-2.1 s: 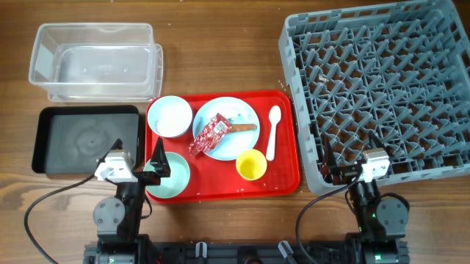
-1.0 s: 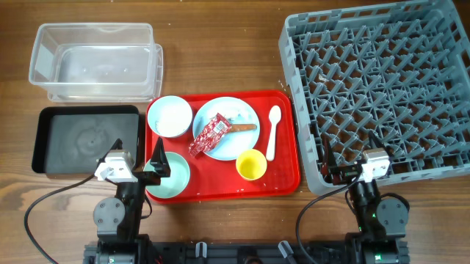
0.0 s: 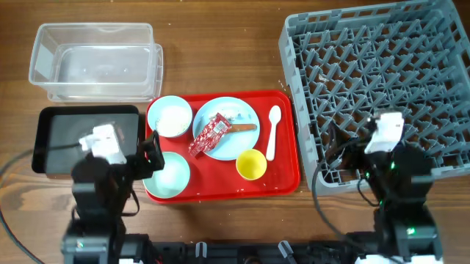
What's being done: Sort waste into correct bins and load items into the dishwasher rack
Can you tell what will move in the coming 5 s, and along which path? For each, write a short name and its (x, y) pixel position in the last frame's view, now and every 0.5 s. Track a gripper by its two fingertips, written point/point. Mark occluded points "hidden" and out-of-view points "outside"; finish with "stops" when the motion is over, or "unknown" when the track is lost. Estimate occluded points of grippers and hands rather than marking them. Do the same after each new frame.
red snack wrapper: (210, 135) (210, 135) (210, 135) (209, 140) hidden (128, 71) stops
crumpled white tissue: (228, 114) (228, 114) (228, 114) (229, 111) (230, 109) (230, 109) hidden hidden (241, 110) (239, 106) (238, 105)
robot's left gripper: (117, 139)/(155, 133) (121, 119)/(160, 113) (191, 119)/(224, 125) (204, 134)/(217, 137) (181, 88)/(181, 88) (99, 49)/(117, 42) (160, 54)/(183, 53) (220, 101)/(240, 106) (227, 107)/(229, 107) (214, 79)/(214, 79) (200, 79)/(211, 80)

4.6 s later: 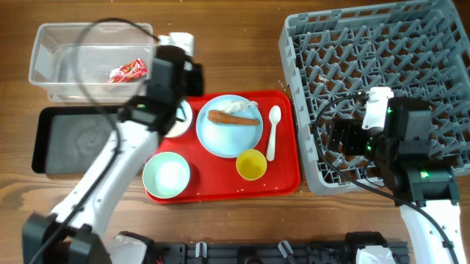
crumpled white tissue: (238, 106) (238, 105) (239, 103) (237, 99) (194, 72) (133, 42) (131, 48) (122, 69) stops
robot's left gripper: (192, 65)/(192, 65) (210, 88)/(222, 90) (224, 105)/(234, 108) (224, 106)/(224, 106) (211, 88)/(211, 88) (96, 62)/(113, 55) (161, 80)/(177, 72) (217, 131)/(239, 106) (219, 129)/(231, 114) (221, 124)/(227, 116) (219, 123)/(227, 114)

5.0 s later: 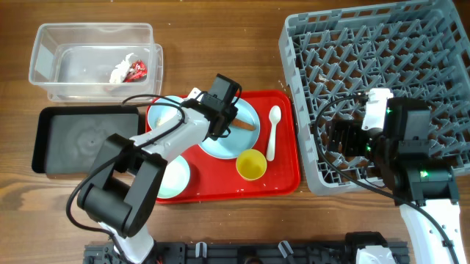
carrot: (231, 122) (213, 116) (158, 117) (84, 148) (77, 158) (77, 164) stops
yellow cup: (251, 164) (251, 164) (251, 164) (251, 164) (251, 164) (251, 164) (248, 163) (248, 146) (254, 113) (265, 93) (272, 96)
robot's left gripper: (220, 122)/(227, 113) (223, 118)/(226, 115) (151, 107)/(154, 104) (62, 149)/(63, 144) (67, 153)/(75, 134) (174, 121)/(193, 115) (222, 153)/(242, 157) (235, 156)/(235, 156) (234, 90)/(234, 89) (251, 100)/(251, 100) (257, 101)/(257, 100)
robot's right gripper: (327, 125)/(366, 124) (327, 125)/(366, 125) (327, 125)/(366, 125) (327, 125)/(366, 125) (327, 125)/(366, 125) (327, 125)/(366, 125) (327, 125)/(366, 125) (327, 126)/(366, 126) (293, 105)/(319, 94) (278, 114)/(280, 92) (278, 109)/(278, 95)

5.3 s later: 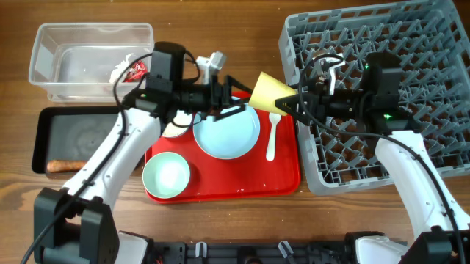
yellow cup: (272, 95) (336, 82) (446, 124) (435, 131) (433, 132) (433, 132) (433, 132) (433, 132) (433, 132) hidden (433, 132)
light blue plate: (227, 127) (227, 127) (227, 127) (227, 127) (227, 127) (226, 127) (224, 128) (249, 104) (291, 63) (374, 24) (435, 25)
robot's left gripper: (247, 106)/(257, 97) (136, 114)/(161, 100) (119, 115)/(147, 101) (119, 116)/(147, 101) (119, 118)/(148, 103) (118, 122)/(147, 106) (118, 122)/(148, 107) (118, 123)/(148, 107) (118, 123)/(148, 107) (115, 124)/(146, 108) (112, 125)/(143, 109)
robot's right gripper: (276, 103)/(281, 92) (336, 89)/(360, 93) (447, 116)/(468, 136) (428, 100)/(455, 128) (303, 82)/(334, 78) (246, 114)/(269, 109) (254, 124)/(255, 124) (254, 124)/(255, 124) (294, 78)/(294, 78) outside outside

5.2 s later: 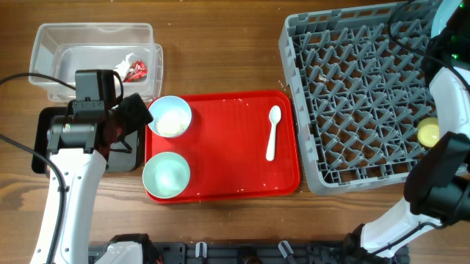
light blue plate: (460, 26) (454, 33) (453, 45) (460, 63) stops
white plastic spoon: (273, 132) (273, 132) (273, 132) (273, 132) (273, 132) (273, 132) (272, 132) (296, 126) (328, 117) (317, 119) (317, 119)
robot's left gripper: (112, 125)/(143, 109) (112, 125)/(143, 109) (112, 126)/(143, 110) (112, 126)/(143, 110) (110, 127)/(144, 109) (110, 127)/(144, 109) (110, 127)/(144, 109) (110, 127)/(144, 109) (110, 127)/(144, 109) (110, 128)/(144, 110) (84, 136)/(117, 111)
robot's right gripper: outside outside (461, 34)/outside (411, 44)/(426, 41) (282, 85)/(301, 80) (259, 126)/(277, 127) (267, 130)/(271, 130) (292, 102)/(293, 102) (322, 119)/(326, 119) (310, 93)/(321, 92) (200, 147)/(217, 139)

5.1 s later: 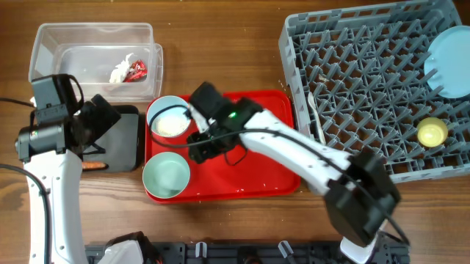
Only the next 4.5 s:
mint green bowl: (166, 175) (187, 154) (312, 97) (442, 56) (424, 54) (406, 51) (399, 50) stops
light blue rice bowl: (170, 117) (170, 117) (170, 117) (170, 117) (170, 117) (170, 117) (170, 117) (170, 117) (170, 117) (142, 124)
robot's left gripper: (78, 139)/(109, 112) (77, 140)/(107, 112) (77, 140)/(107, 112) (77, 140)/(107, 112) (77, 140)/(107, 112) (77, 140)/(107, 112) (91, 126)/(121, 101) (179, 108)/(209, 104) (194, 115)/(195, 115) (174, 117)/(174, 117)
robot's right gripper: (190, 156)/(207, 149) (191, 172)/(191, 172) (331, 33)/(332, 33) outside (442, 32)/(442, 32) (384, 57)/(408, 49) (293, 82)/(321, 73) (271, 102)/(299, 92) stops

